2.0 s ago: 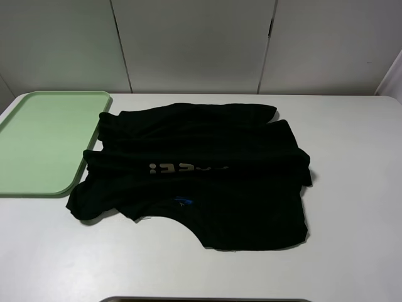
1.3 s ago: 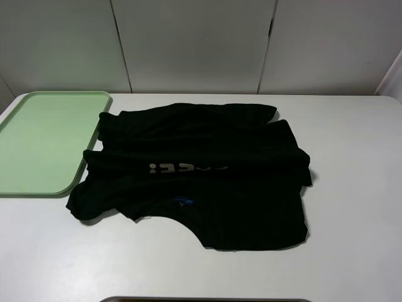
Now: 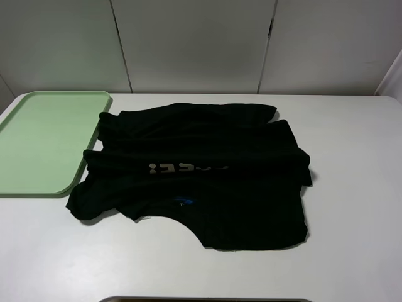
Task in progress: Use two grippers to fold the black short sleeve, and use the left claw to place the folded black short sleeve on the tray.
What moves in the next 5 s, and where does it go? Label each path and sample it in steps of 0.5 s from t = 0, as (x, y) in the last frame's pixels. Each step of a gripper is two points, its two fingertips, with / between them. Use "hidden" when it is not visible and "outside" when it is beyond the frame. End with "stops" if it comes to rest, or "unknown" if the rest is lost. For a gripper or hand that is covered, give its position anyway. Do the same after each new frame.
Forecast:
left gripper: outside outside outside (85, 191)/(90, 159) (93, 181)/(99, 152) (98, 174)/(106, 148) (98, 181)/(106, 154) (100, 184)/(108, 157) stops
right gripper: outside outside outside (289, 182)/(286, 152) (287, 179)/(283, 149) (282, 176)/(279, 146) (273, 177)/(271, 147) (270, 182)/(268, 152) (279, 186)/(276, 158) (284, 188)/(281, 163) (289, 189)/(285, 168)

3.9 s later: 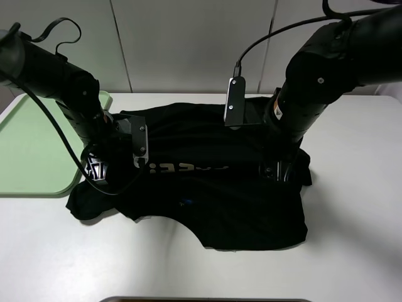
left gripper: (100, 184)/(108, 157) (100, 184)/(108, 157) (100, 184)/(108, 157) (100, 184)/(108, 157) (101, 183)/(108, 158) (103, 182)/(106, 166) (103, 181)/(104, 175) (103, 181)/(104, 175) (103, 179)/(104, 174) (101, 171)/(102, 166) (97, 160)/(98, 155)
right gripper: (278, 186)/(275, 157) (283, 187)/(280, 162) (288, 189)/(284, 167) (291, 190)/(288, 173) (292, 190)/(290, 184) (292, 191)/(291, 185) (292, 191)/(291, 185) (292, 191)/(291, 185) (292, 190)/(291, 184) (294, 187)/(293, 181) (298, 177)/(297, 172)

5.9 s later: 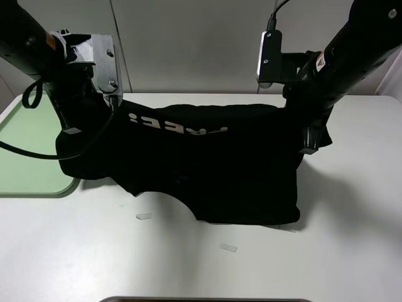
black short-sleeve shirt: (194, 154) (197, 126) (204, 90) (206, 59) (204, 49) (210, 45) (212, 43) (214, 42) (215, 46) (216, 63) (214, 79)
left gripper: (75, 132)/(78, 127) (65, 111)/(69, 106) (51, 64)/(55, 59) outside outside outside outside outside outside outside outside
right gripper: (307, 153)/(305, 147) (325, 122)/(324, 116) (337, 75)/(335, 70) (352, 18)/(350, 13) outside outside outside outside outside outside outside

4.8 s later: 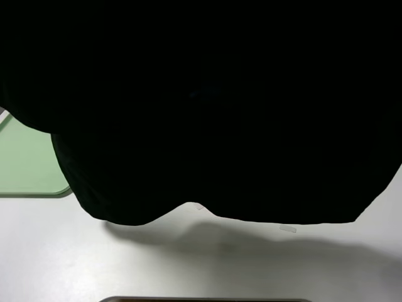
black short-sleeve shirt: (217, 79) (211, 79) (214, 103) (212, 127) (222, 127) (233, 121) (237, 125) (237, 134) (237, 149) (238, 161) (238, 165)
left gripper: outside outside outside (48, 59)/(51, 53) (75, 78)/(79, 72) (107, 94)/(112, 90) (123, 99)/(128, 94) (130, 111)/(134, 106) (128, 135)/(132, 131) (132, 157)/(136, 152) (125, 164)/(130, 156)
right gripper: outside outside outside outside outside (339, 82)/(336, 77) (333, 89)/(330, 83) (331, 102)/(328, 97) (335, 127)/(332, 122) (343, 140)/(339, 134) (348, 149)/(344, 143)

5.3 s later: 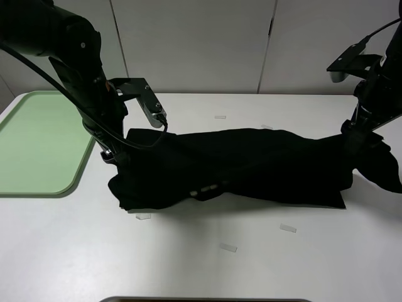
left gripper: (122, 167)/(126, 158) (121, 161)/(126, 146) (121, 161)/(126, 146) (119, 153)/(124, 136) (109, 139)/(114, 122) (68, 107)/(73, 90) outside outside outside outside outside
right gripper: (351, 154)/(347, 148) (352, 156)/(347, 144) (351, 161)/(344, 143) (335, 157)/(343, 141) (320, 154)/(344, 139) (317, 153)/(355, 139) (316, 152)/(354, 139) (314, 151)/(353, 139) (312, 149)/(351, 139) (309, 145)/(349, 137) (306, 140)/(348, 133)

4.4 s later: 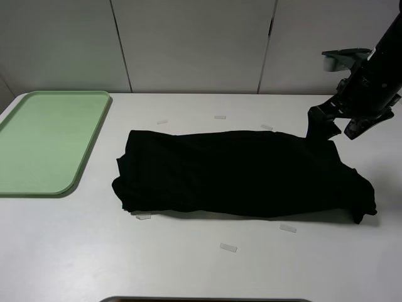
black short-sleeve shirt: (237, 174) (237, 174) (237, 174) (237, 174) (237, 174) (237, 174) (236, 174) (236, 174) (239, 174) (252, 171) (277, 168)
right gripper: (310, 147)/(349, 138) (306, 141)/(348, 134) (303, 135)/(347, 129) (310, 145)/(354, 140) (325, 163)/(367, 160) (326, 173)/(363, 171) (323, 179)/(352, 178) (328, 177)/(341, 177) (331, 174)/(339, 174) (345, 162)/(351, 162) (372, 149)/(377, 149)

